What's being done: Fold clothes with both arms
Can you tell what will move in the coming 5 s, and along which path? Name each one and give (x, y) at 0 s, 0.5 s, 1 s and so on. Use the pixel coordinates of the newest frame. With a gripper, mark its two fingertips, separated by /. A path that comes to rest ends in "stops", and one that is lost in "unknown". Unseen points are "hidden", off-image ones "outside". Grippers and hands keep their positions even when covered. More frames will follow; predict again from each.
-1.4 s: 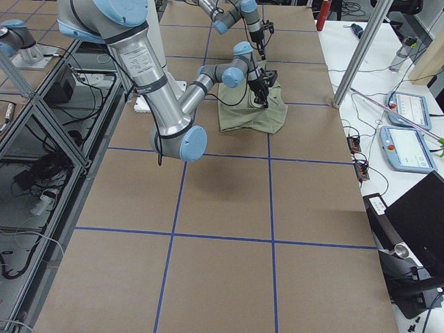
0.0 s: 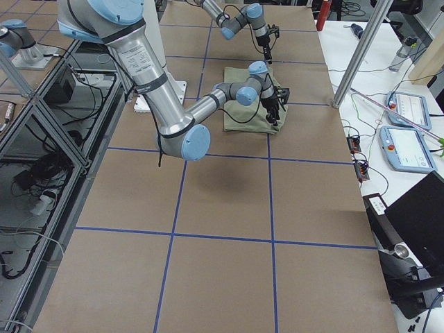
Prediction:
olive green shirt: (253, 101) (253, 101) (253, 101) (253, 101) (253, 101) (253, 100) (253, 100) (258, 94) (265, 87) (271, 80) (271, 80)
robot's left gripper: (270, 61)/(270, 64) (257, 52)/(255, 58) (235, 61)/(233, 65) (229, 66)/(227, 70) (227, 70)/(226, 72) (226, 71)/(226, 72) (230, 67)/(230, 67) (259, 52)/(259, 52) (293, 55)/(293, 55) (300, 50)/(299, 52) (295, 43)/(292, 51)
robot's right gripper: (278, 121)/(276, 126) (276, 114)/(275, 126) (275, 112)/(275, 125) (275, 112)/(275, 125) (275, 112)/(275, 125) (275, 112)/(275, 125) (275, 112)/(274, 125) (274, 112)/(274, 125) (273, 109)/(273, 122) (270, 102)/(270, 115) (273, 84)/(271, 95)

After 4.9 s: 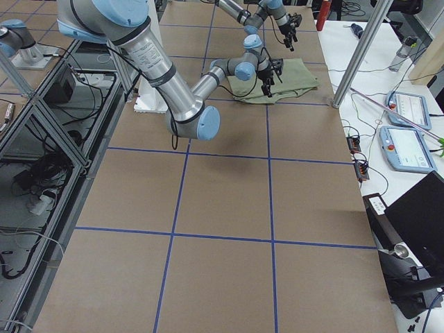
olive green shirt: (271, 80) (271, 80) (271, 80) (271, 80) (271, 82) (267, 88) (264, 94) (260, 99) stops
robot's right gripper: (273, 86)/(270, 98) (273, 88)/(271, 97) (270, 96)/(268, 104) (269, 99)/(267, 105) (268, 100)/(268, 102) (264, 100)/(264, 100) (244, 111)/(244, 111) (240, 112)/(240, 116) (239, 97)/(238, 107) (228, 98)/(231, 107) (219, 101)/(223, 109)

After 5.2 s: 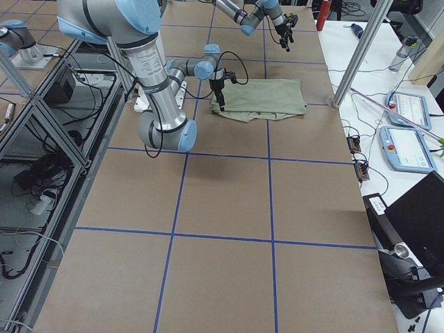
robot's right gripper: (219, 103)/(222, 111) (221, 110)/(224, 116) (223, 112)/(224, 113) (223, 112)/(223, 112) (224, 112)/(223, 115) (229, 110)/(228, 117) (234, 106)/(234, 114) (235, 103)/(237, 110) (235, 105)/(238, 113) (239, 112)/(243, 119) (247, 126)/(252, 132)

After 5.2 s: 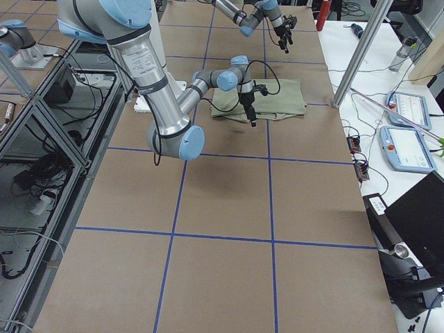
robot's right gripper: (249, 121)/(254, 127) (244, 104)/(248, 110) (239, 107)/(242, 112) (241, 109)/(242, 110) (241, 114)/(241, 114) (239, 118)/(240, 120) (249, 103)/(252, 112) (266, 98)/(269, 107) (272, 109)/(277, 116) (273, 114)/(277, 121) (282, 122)/(286, 129)

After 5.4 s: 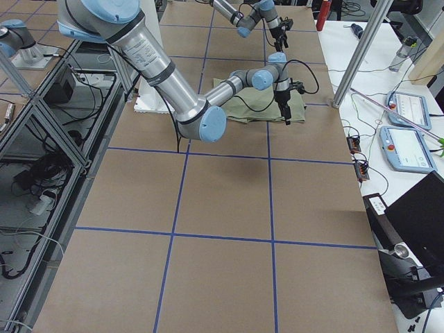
robot's left gripper: (286, 49)/(283, 56) (272, 53)/(270, 57) (243, 58)/(243, 58) (225, 70)/(228, 70) (220, 76)/(223, 76) (215, 78)/(218, 80) (216, 82)/(219, 83) stops
robot's right gripper: (283, 117)/(288, 125) (264, 99)/(265, 112) (241, 88)/(237, 103) (234, 85)/(227, 100) (232, 87)/(226, 102) stops

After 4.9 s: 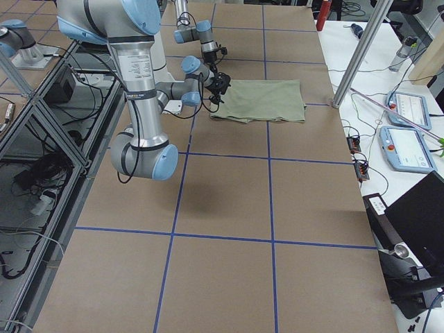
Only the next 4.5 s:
olive green shirt: (258, 101) (258, 101) (258, 101) (258, 100) (259, 100) (259, 100) (260, 100) (256, 99) (248, 98) (241, 96)
robot's left gripper: (216, 84)/(217, 84) (217, 84)/(217, 84) (217, 83)/(217, 83) (217, 83)/(218, 83) (217, 83)/(218, 83) (217, 83)/(217, 83) (217, 83)/(217, 83) (217, 81)/(217, 81) (210, 65)/(210, 65) (211, 57)/(211, 57)
robot's right gripper: (230, 87)/(223, 102) (230, 89)/(223, 102) (225, 99)/(217, 110) (220, 102)/(212, 113) (222, 101)/(214, 112) (224, 100)/(217, 110) (223, 105)/(222, 106) (223, 99)/(222, 101) (215, 84)/(214, 85) (214, 78)/(213, 79)

